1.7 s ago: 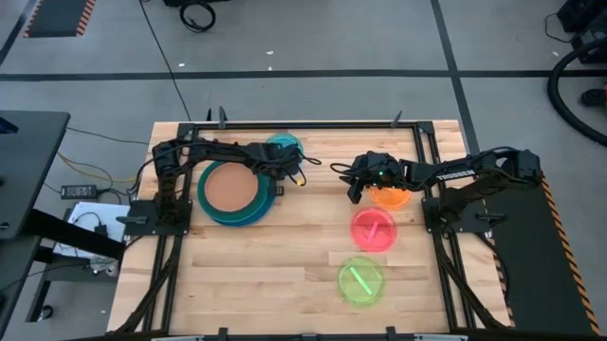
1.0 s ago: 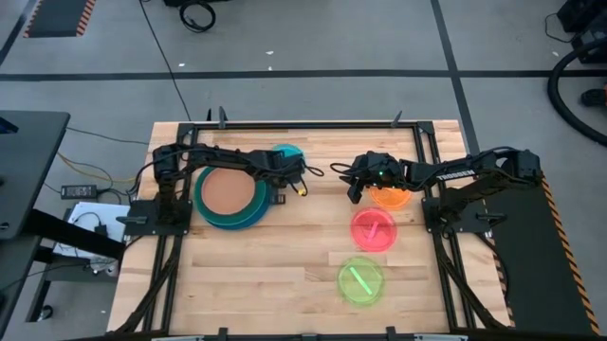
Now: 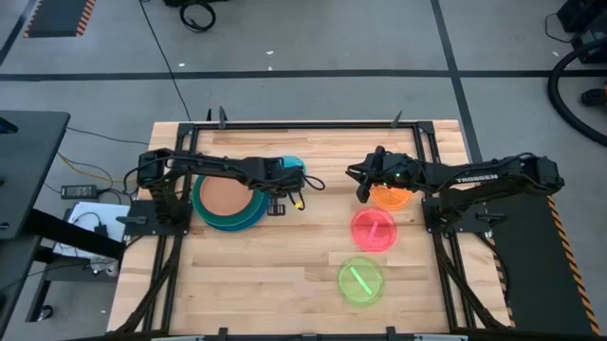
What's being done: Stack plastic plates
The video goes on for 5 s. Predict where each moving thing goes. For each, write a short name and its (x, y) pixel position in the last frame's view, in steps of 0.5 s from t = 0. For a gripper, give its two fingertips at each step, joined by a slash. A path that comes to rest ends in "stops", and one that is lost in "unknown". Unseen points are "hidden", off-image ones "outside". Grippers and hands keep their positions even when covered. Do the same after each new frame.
translucent light blue plate: (285, 176) (279, 180) (267, 184) (246, 187) (229, 189) stops
robot's left gripper: (283, 189)/(283, 189) (280, 193)/(280, 194) (268, 202)/(268, 202) (248, 210)/(248, 210) (233, 208)/(233, 208) (229, 206)/(229, 206) (228, 201)/(228, 201) (235, 203)/(236, 205) (239, 208)/(241, 215) (264, 212)/(265, 219) (284, 209)/(285, 217)
robot's right gripper: (346, 172)/(348, 167) (347, 173)/(349, 168) (347, 172)/(350, 167) (347, 174)/(349, 169) (346, 176)/(349, 171) (346, 175)/(348, 170) (346, 176)/(348, 170) (346, 176)/(348, 170) (350, 180)/(352, 175) (354, 201)/(356, 196) (375, 224)/(377, 219)

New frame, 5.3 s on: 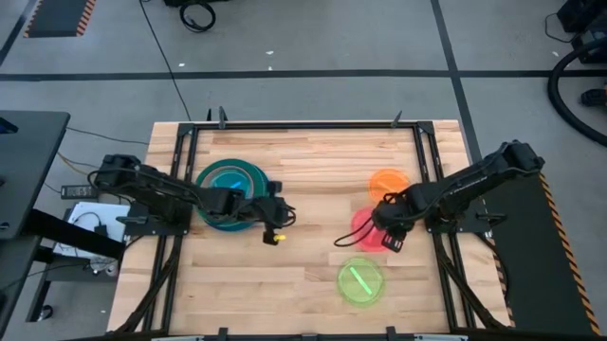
translucent pink plate: (374, 229) (366, 227) (343, 219) (342, 219) (299, 203) (297, 201) (296, 200) (294, 199) (278, 199) (262, 199) (246, 197)
robot's left gripper: (295, 208)/(295, 216) (279, 209)/(278, 216) (278, 209)/(277, 216) (283, 218)/(281, 225) (279, 230)/(277, 237) (284, 221)/(283, 228) (286, 214)/(284, 220) (284, 217)/(284, 217) (287, 221)/(287, 221) (269, 220)/(269, 220) (245, 218)/(245, 218)
robot's right gripper: (394, 236)/(397, 231) (414, 244)/(417, 239) (380, 229)/(382, 224) (377, 228)/(379, 223) (347, 218)/(348, 213) (349, 208)/(351, 202) (346, 208)/(348, 202) (335, 208)/(337, 202) (337, 203)/(339, 197) (345, 195)/(348, 189) (344, 194)/(347, 189)

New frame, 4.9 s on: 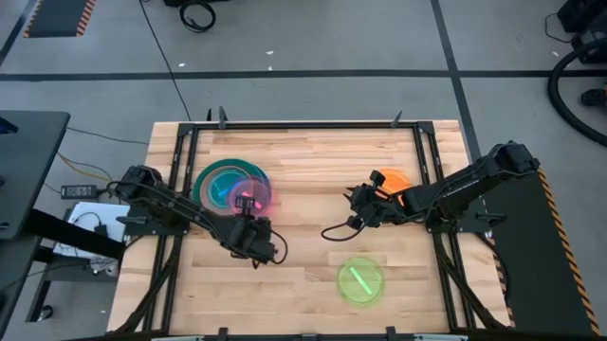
translucent pink plate: (249, 199) (233, 191) (227, 189) stops
translucent lime green plate: (361, 281) (361, 281) (361, 281) (361, 281) (361, 281) (361, 281) (361, 281) (361, 281) (356, 274) (345, 242) (346, 242)
robot's left gripper: (249, 220)/(249, 220) (231, 214)/(231, 214) (227, 207)/(227, 208) (228, 200)/(229, 207) (270, 220)/(270, 229) (294, 227)/(291, 236) (304, 236)/(301, 244) (306, 234)/(303, 242) (301, 233)/(298, 241) (304, 239)/(300, 247) (318, 238)/(314, 246)
robot's right gripper: (344, 194)/(347, 189) (344, 195)/(347, 189) (343, 195)/(346, 190) (341, 202)/(343, 196) (346, 241)/(346, 235) (369, 268)/(369, 262) (382, 282)/(383, 276) (377, 298)/(378, 293) (350, 261)/(352, 256) (335, 220)/(337, 215) (353, 220)/(355, 215)

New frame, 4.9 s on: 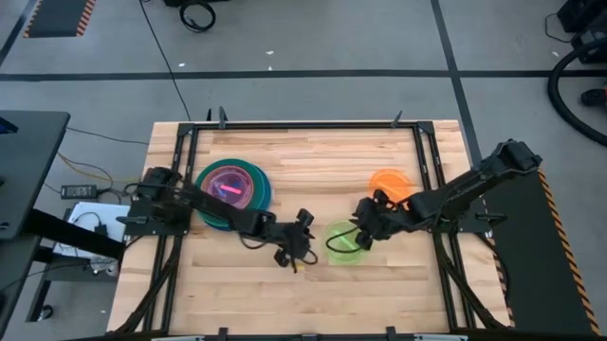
translucent lime green plate: (346, 242) (346, 242) (333, 234) (311, 221) (289, 207) (258, 193) (237, 185) (231, 186) stops
robot's left gripper: (314, 238)/(310, 245) (325, 240)/(319, 245) (323, 245)/(321, 246) (312, 241)/(312, 241) (284, 227)/(284, 227) (255, 211)/(255, 211) (235, 203)/(235, 203) (234, 202)/(234, 202) (235, 205)/(236, 206) (240, 202)/(245, 211) (271, 217)/(272, 228)
robot's right gripper: (350, 220)/(353, 215) (358, 221)/(361, 216) (357, 223)/(360, 218) (363, 212)/(366, 206) (360, 200)/(363, 195) (356, 196)/(359, 190) (353, 197)/(357, 191) (353, 197)/(357, 192) (353, 198)/(356, 192) (352, 199)/(355, 193) (359, 200)/(361, 195)

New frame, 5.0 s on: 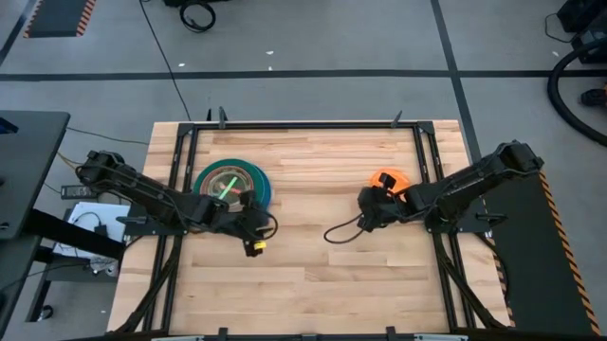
translucent orange plate: (390, 189) (390, 189) (390, 189) (390, 189) (390, 189) (390, 189) (369, 193) (368, 194) (368, 194) (311, 204) (298, 208)
robot's left gripper: (271, 217)/(272, 228) (278, 217)/(280, 228) (278, 221)/(280, 232) (275, 233)/(276, 244) (276, 234)/(277, 245) (273, 244)/(272, 255) (275, 241)/(275, 252) (298, 223)/(299, 234) (296, 224)/(296, 235) (294, 230)/(293, 241) (298, 223)/(298, 234)
robot's right gripper: (359, 200)/(361, 195) (369, 206)/(371, 201) (381, 208)/(384, 203) (391, 205)/(394, 200) (403, 205)/(406, 200) (384, 192)/(387, 188) (331, 204)/(333, 201) (374, 185)/(378, 181) (395, 189)/(399, 185) (355, 204)/(358, 199) (360, 200)/(362, 195)

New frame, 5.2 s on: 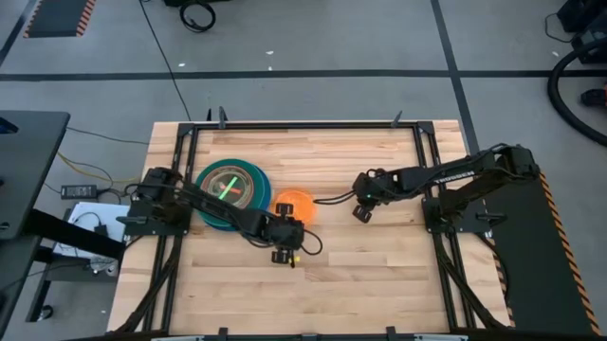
translucent orange plate: (293, 209) (293, 208) (290, 205) (268, 195) (246, 188) (230, 188) stops
robot's left gripper: (296, 226)/(295, 237) (290, 223)/(290, 229) (289, 231)/(289, 231) (266, 213)/(266, 213) (243, 206)/(243, 206) (233, 204)/(234, 206) (233, 194)/(237, 204) (233, 195)/(238, 204) (233, 192)/(236, 198) (230, 187)/(230, 188) (232, 193)/(232, 193)
robot's right gripper: (358, 200)/(361, 196) (352, 206)/(355, 201) (351, 203)/(354, 198) (350, 202)/(353, 197) (347, 201)/(350, 196) (346, 201)/(349, 196) (347, 198)/(349, 193) (349, 190)/(352, 185) (361, 186)/(362, 181) (380, 177)/(381, 172) (383, 178)/(383, 173)

